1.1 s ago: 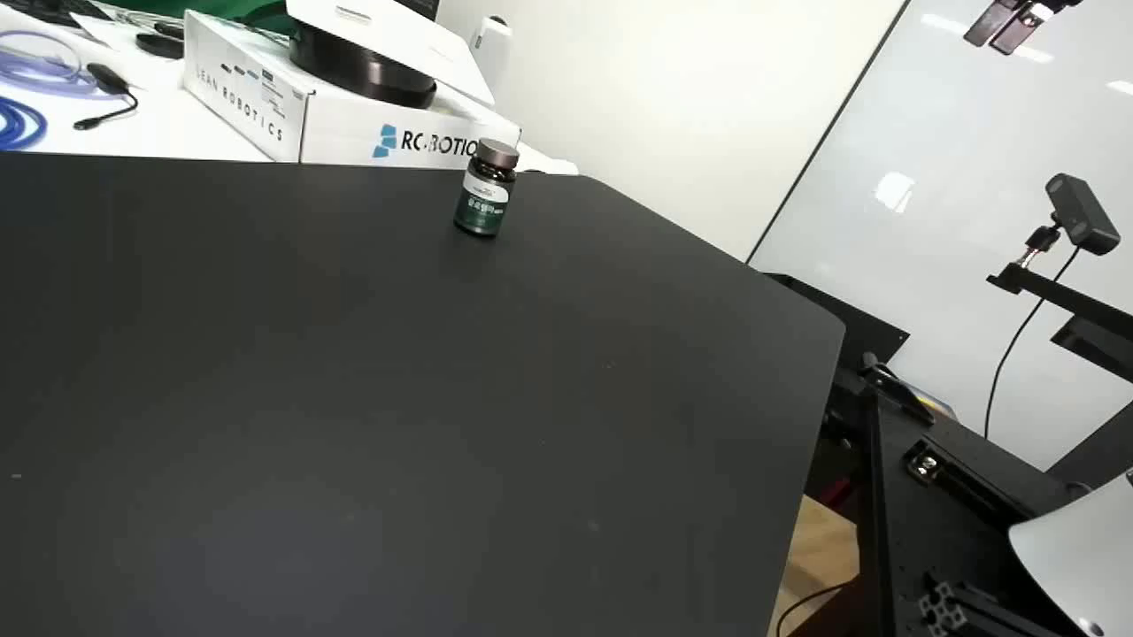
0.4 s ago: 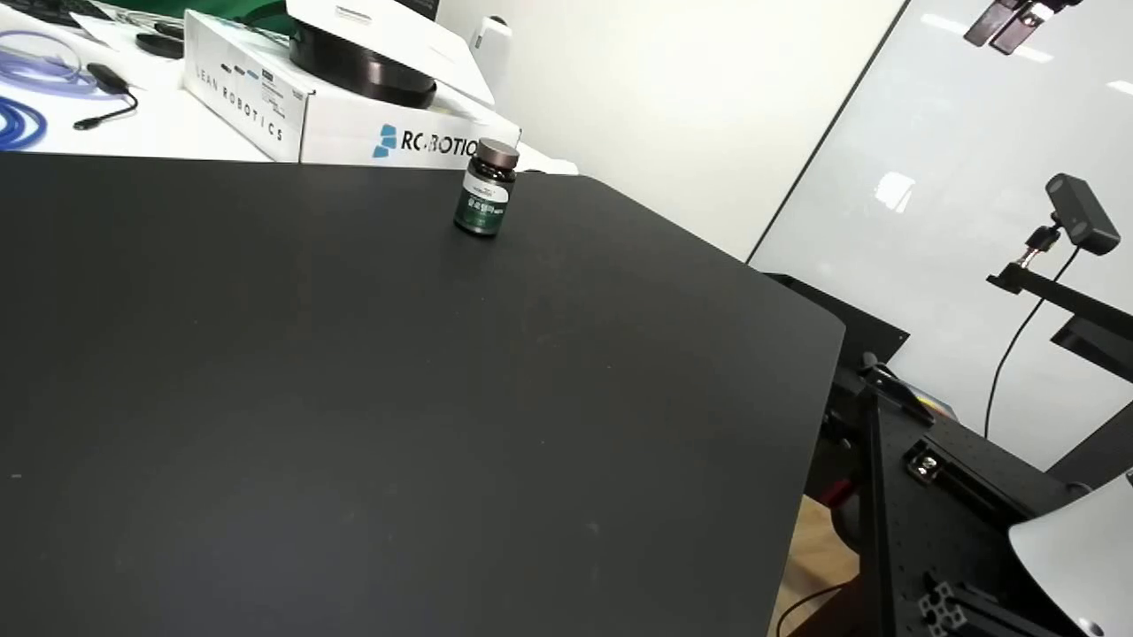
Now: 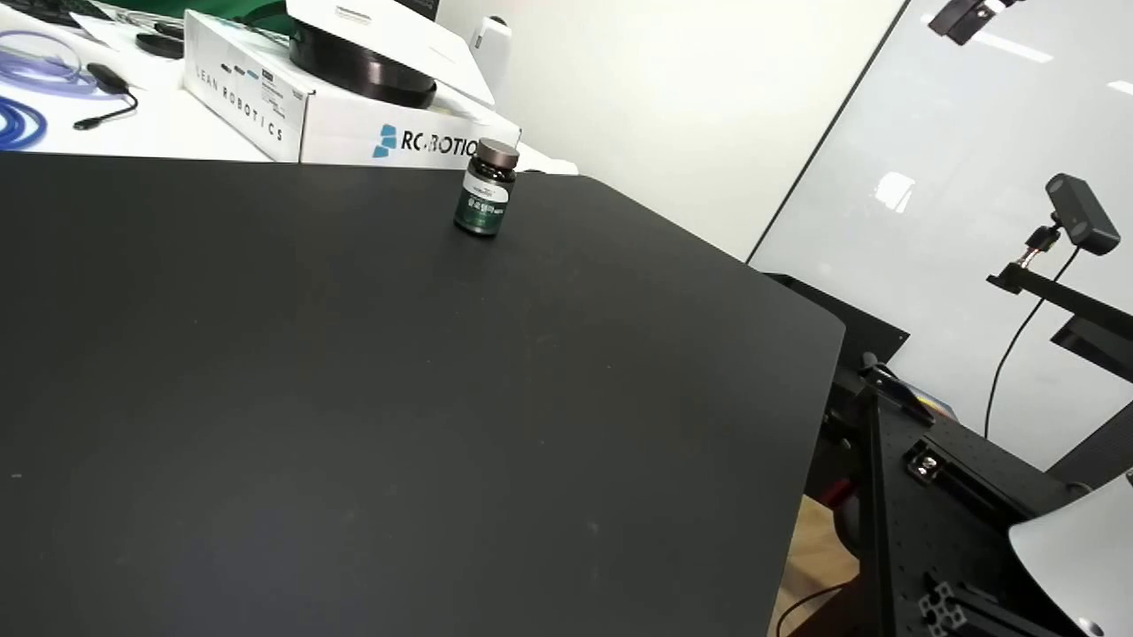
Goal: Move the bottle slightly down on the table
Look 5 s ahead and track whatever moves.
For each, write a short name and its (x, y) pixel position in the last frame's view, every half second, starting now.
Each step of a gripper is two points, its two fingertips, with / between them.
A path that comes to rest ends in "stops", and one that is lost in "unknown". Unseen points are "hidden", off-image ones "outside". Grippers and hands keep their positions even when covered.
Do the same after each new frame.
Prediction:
gripper: (935, 28)/(951, 37) (777, 34)/(776, 39) (662, 16)/(647, 11) (595, 17)/(575, 8) (564, 50)/(543, 48) (556, 80)/(535, 85) (547, 93)/(526, 99) (542, 95)/(521, 102) (522, 114)/(499, 124) (515, 136)/(491, 148) (503, 160)/(486, 168)

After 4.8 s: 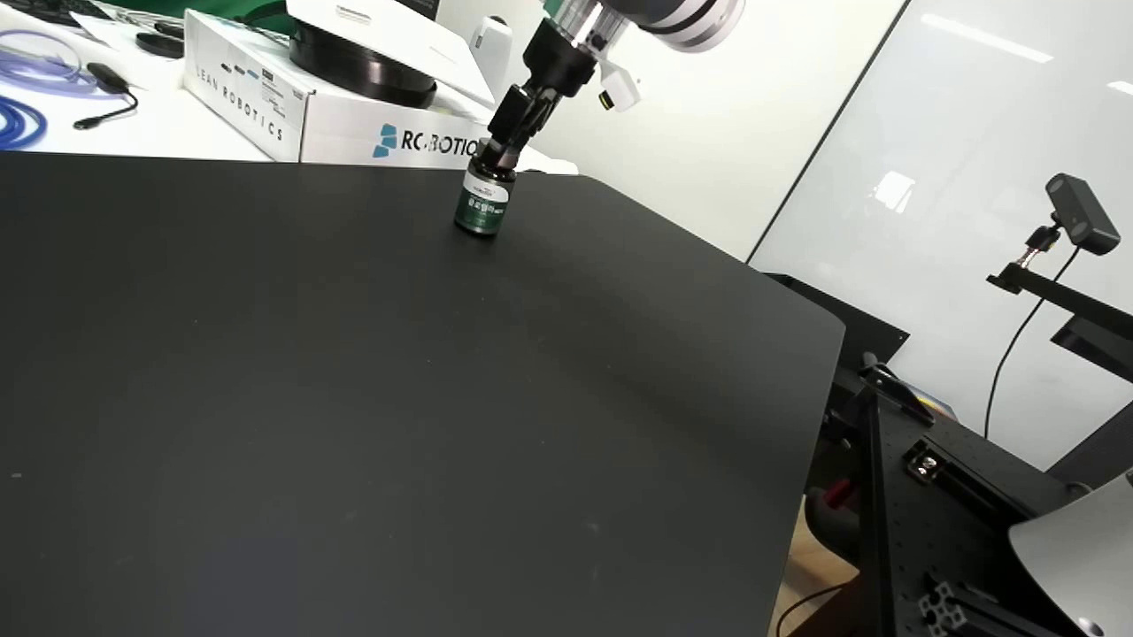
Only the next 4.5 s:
dark green supplement bottle: (485, 189) (481, 183) (492, 168) (565, 197) (639, 226) (696, 255) (689, 280) (685, 295) stops
gripper: (509, 153)/(488, 164) (499, 156)/(483, 163) (510, 139)/(495, 145) (584, 132)/(576, 141) (675, 172)/(679, 186) (711, 219)/(720, 238) (704, 247)/(708, 264) (702, 263)/(704, 279) (702, 244)/(705, 269) (712, 186)/(720, 210)

